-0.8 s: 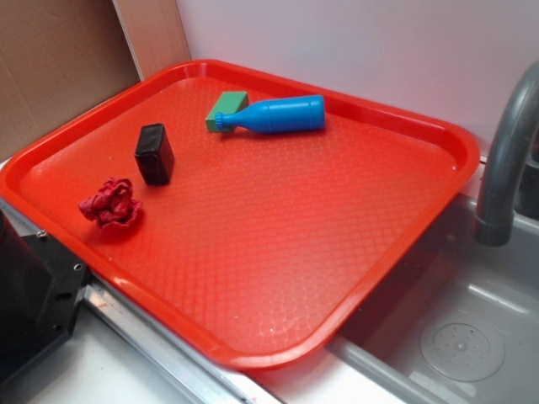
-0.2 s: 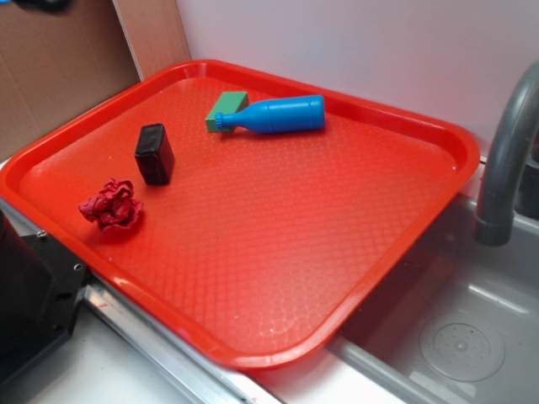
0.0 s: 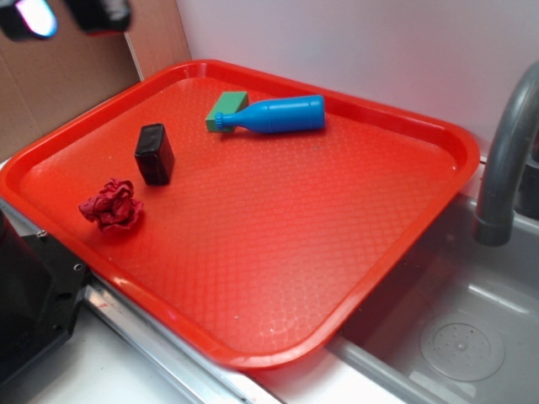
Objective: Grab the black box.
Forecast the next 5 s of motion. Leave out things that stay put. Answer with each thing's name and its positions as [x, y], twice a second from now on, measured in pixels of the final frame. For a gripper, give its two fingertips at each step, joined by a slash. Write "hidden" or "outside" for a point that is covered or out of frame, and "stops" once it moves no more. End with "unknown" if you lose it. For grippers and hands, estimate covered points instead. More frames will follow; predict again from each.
black box: [155, 154] [155, 154] [155, 154] [157, 169] [160, 184] [161, 190] [158, 190] [153, 189] [148, 189] [144, 163] [131, 101]
crumpled red paper: [112, 205] [112, 205] [112, 205] [111, 208] [110, 210] [109, 211] [106, 213] [99, 217] [94, 218] stops
blue plastic bottle: [275, 115] [275, 115] [275, 115] [272, 120] [270, 124] [272, 115] [275, 104] stops
robot's right gripper: [54, 34]/[115, 28] [69, 51]/[140, 26] [126, 106]/[191, 108] [160, 141]/[218, 151] [143, 149]/[204, 154] [134, 110]/[194, 110] [141, 166]/[207, 155] [150, 189]/[216, 171] [136, 209]/[201, 193] [151, 193]/[199, 185] [146, 115]/[188, 116]

